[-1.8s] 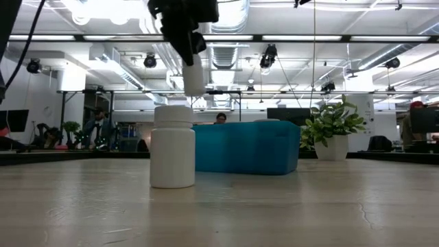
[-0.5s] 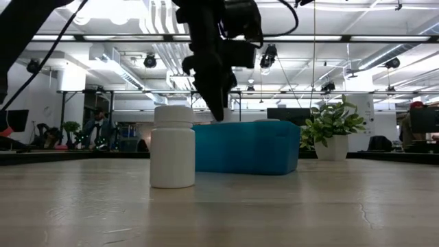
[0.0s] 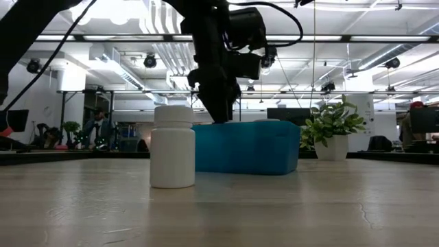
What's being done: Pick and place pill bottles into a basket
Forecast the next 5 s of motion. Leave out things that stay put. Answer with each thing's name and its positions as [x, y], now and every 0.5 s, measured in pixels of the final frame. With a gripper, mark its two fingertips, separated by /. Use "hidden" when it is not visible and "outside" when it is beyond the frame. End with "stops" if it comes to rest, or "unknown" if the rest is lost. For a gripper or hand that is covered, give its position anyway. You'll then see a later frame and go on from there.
robot's left gripper: [231, 131]/[228, 131] [222, 141]/[217, 142] [226, 124]/[222, 124] [220, 86]/[215, 82] [208, 51]/[196, 42] [197, 33]/[178, 17] [199, 33]/[180, 16] [190, 58]/[167, 40] [196, 98]/[171, 85] [199, 121]/[175, 112] [202, 124]/[181, 118]

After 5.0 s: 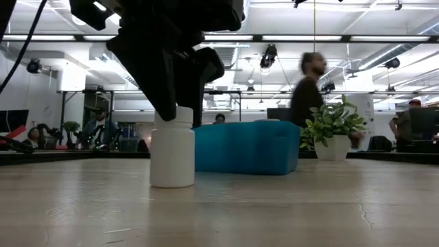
white pill bottle: [172, 148] [173, 147] [170, 142] [171, 121] [188, 96] [196, 103] [200, 126] [202, 137] hidden hidden hidden
robot's left gripper: [202, 124]/[181, 118] [197, 128]/[175, 120] [188, 132]/[174, 128] [184, 111]/[171, 105] [193, 88]/[187, 83] [199, 92]/[195, 89] [206, 117]/[202, 115] [209, 132]/[206, 131] [210, 137]/[205, 136] [220, 93]/[218, 87] outside
robot's right gripper: [291, 1]/[293, 4] [290, 1]/[293, 4] [290, 1]/[293, 4] [290, 1]/[292, 3] outside/[292, 2] outside/[292, 2] outside/[292, 2] outside/[292, 2] [290, 0]/[292, 3] outside outside

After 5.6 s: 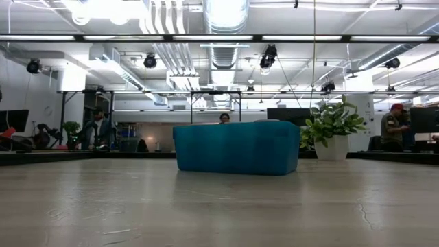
robot's left gripper: outside outside outside outside outside [104, 25]/[100, 9] [116, 70]/[116, 59] [117, 81]/[116, 76] [119, 90]/[118, 87] [119, 95]/[118, 93] [120, 97]/[118, 95]
robot's right gripper: outside outside outside outside outside outside [345, 37]/[342, 41] [345, 63]/[342, 65] [344, 72]/[341, 73] stops

